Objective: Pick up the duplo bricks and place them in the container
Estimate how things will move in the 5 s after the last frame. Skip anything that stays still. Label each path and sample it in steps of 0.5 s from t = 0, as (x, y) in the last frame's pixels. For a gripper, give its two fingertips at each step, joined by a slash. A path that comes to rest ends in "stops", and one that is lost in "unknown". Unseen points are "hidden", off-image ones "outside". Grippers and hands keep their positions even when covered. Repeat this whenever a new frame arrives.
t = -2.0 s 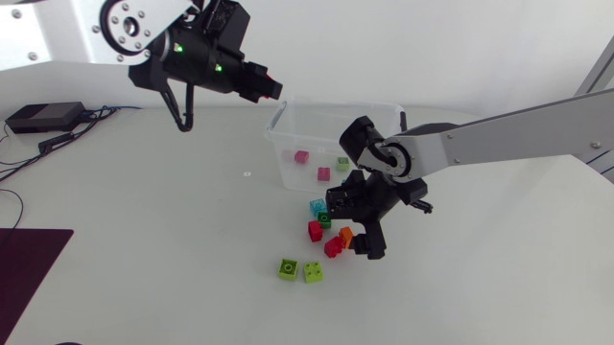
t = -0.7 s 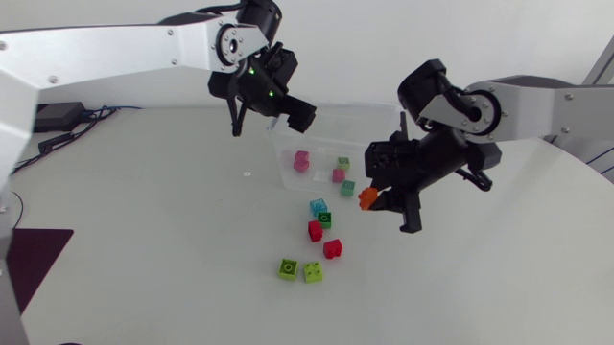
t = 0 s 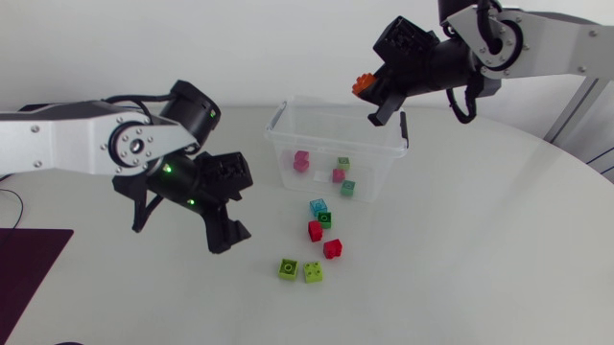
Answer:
orange duplo brick: (365, 84) (361, 138) (361, 166) (361, 183) hidden hidden hidden hidden (361, 183) stops
lime duplo brick: (288, 269) (288, 269) (288, 269) (280, 260) (262, 236) (263, 187) (277, 121) (298, 94) (312, 145) (314, 180) hidden
lime duplo brick: (313, 272) (313, 272) (313, 272) (313, 272) (313, 272) (313, 273) (314, 274) (334, 246) (368, 181) (376, 124) (369, 120)
robot's left gripper: (240, 204)/(249, 244) (275, 234)/(269, 280) (289, 252)/(280, 291) (287, 272)/(284, 285) (262, 250)/(259, 264) (263, 186)/(264, 199) (274, 112)/(281, 122) (289, 99)/(297, 106) (295, 94)/(318, 110) (278, 119)/(302, 149) (306, 190)/(317, 228)
robot's right gripper: (359, 101)/(367, 89) (351, 110)/(371, 92) (354, 128)/(384, 98) (339, 246)/(353, 202) (333, 307)/(332, 261) (320, 300)/(317, 259) (317, 293)/(314, 268) (335, 273)/(334, 258) (369, 214)/(372, 198) (374, 128)/(382, 116) (360, 117)/(370, 109)

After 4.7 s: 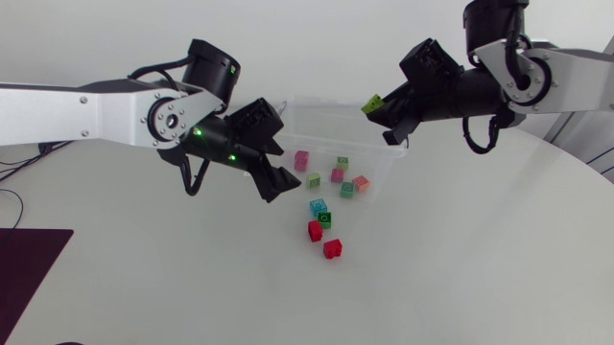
lime duplo brick: (373, 106) (366, 130) (358, 153) (352, 172) stops
red duplo brick: (315, 231) (315, 231) (315, 231) (313, 226) (307, 200) (304, 157) (306, 108) (310, 104) (314, 127) (318, 149) (320, 163)
red duplo brick: (332, 249) (332, 249) (332, 249) (332, 249) (332, 249) (332, 249) (332, 250) (335, 233) (346, 185) (356, 136) (363, 117)
robot's left gripper: (284, 158)/(301, 192) (309, 210)/(317, 248) (309, 216)/(315, 248) (311, 224)/(315, 242) (306, 228)/(309, 240) (299, 165)/(304, 177) (301, 92)/(311, 101) (304, 101)/(314, 108) (285, 95)/(312, 116) (255, 124)/(282, 152) (247, 160)/(269, 192)
robot's right gripper: (366, 121)/(375, 111) (353, 122)/(375, 106) (364, 144)/(393, 121) (396, 152)/(433, 120) (377, 254)/(392, 207) (344, 270)/(348, 229) (330, 275)/(331, 244) (335, 257)/(336, 248) (367, 185)/(371, 176) (361, 126)/(367, 119) (353, 114)/(367, 104)

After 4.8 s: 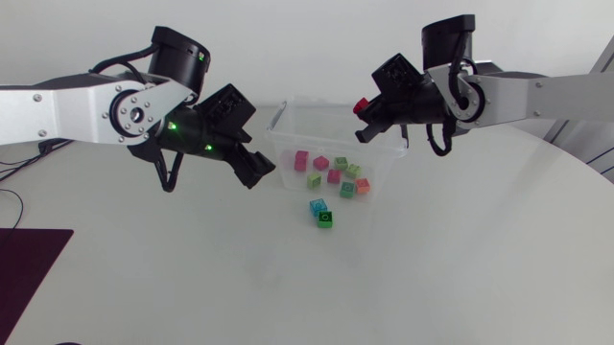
red duplo brick: (363, 107) (363, 132) (364, 157) (365, 167) (365, 167) (365, 167) hidden hidden hidden hidden hidden
robot's left gripper: (251, 143)/(275, 174) (226, 162)/(250, 196) (198, 156)/(228, 189) (157, 159)/(197, 185) (130, 171)/(177, 189) (110, 176)/(161, 192) (94, 186)/(149, 202) (87, 194)/(143, 208) (92, 197)/(148, 212) (94, 199)/(149, 214) (77, 201)/(134, 211)
robot's right gripper: (357, 118)/(363, 112) (348, 98)/(378, 80) (340, 116)/(384, 106) (320, 173)/(360, 166) (309, 205)/(348, 196) (313, 231)/(348, 222) (311, 229)/(345, 222) (311, 225)/(342, 219) (319, 223)/(340, 220) (325, 225)/(338, 224) (336, 194)/(351, 193)

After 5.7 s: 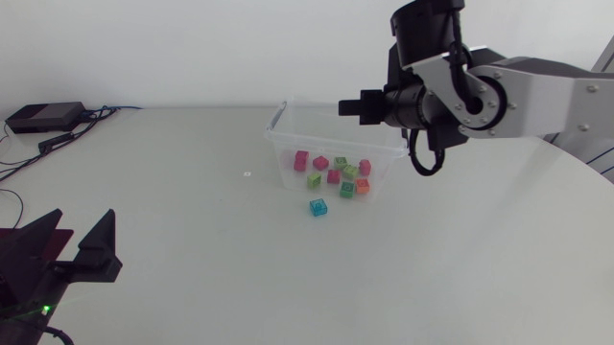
robot's right gripper: (367, 114)/(383, 113) (349, 128)/(379, 127) (336, 106)/(382, 103) (313, 202)/(352, 189) (299, 221)/(333, 208) (307, 217)/(338, 206) (309, 213)/(332, 205) (315, 214)/(328, 210) (320, 194)/(334, 190) (347, 111)/(363, 110) (344, 117)/(366, 114)

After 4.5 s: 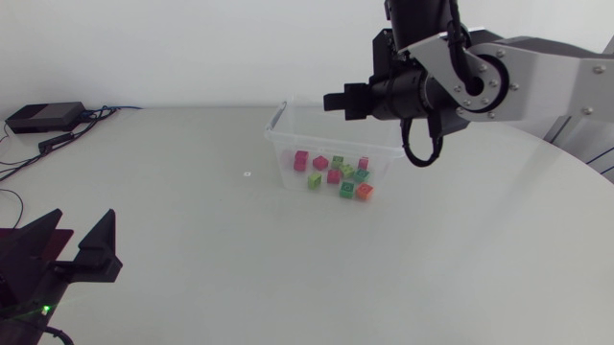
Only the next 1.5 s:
robot's right gripper: (347, 111)/(363, 110) (344, 117)/(366, 114) (377, 69)/(423, 66) (490, 54)/(555, 53)

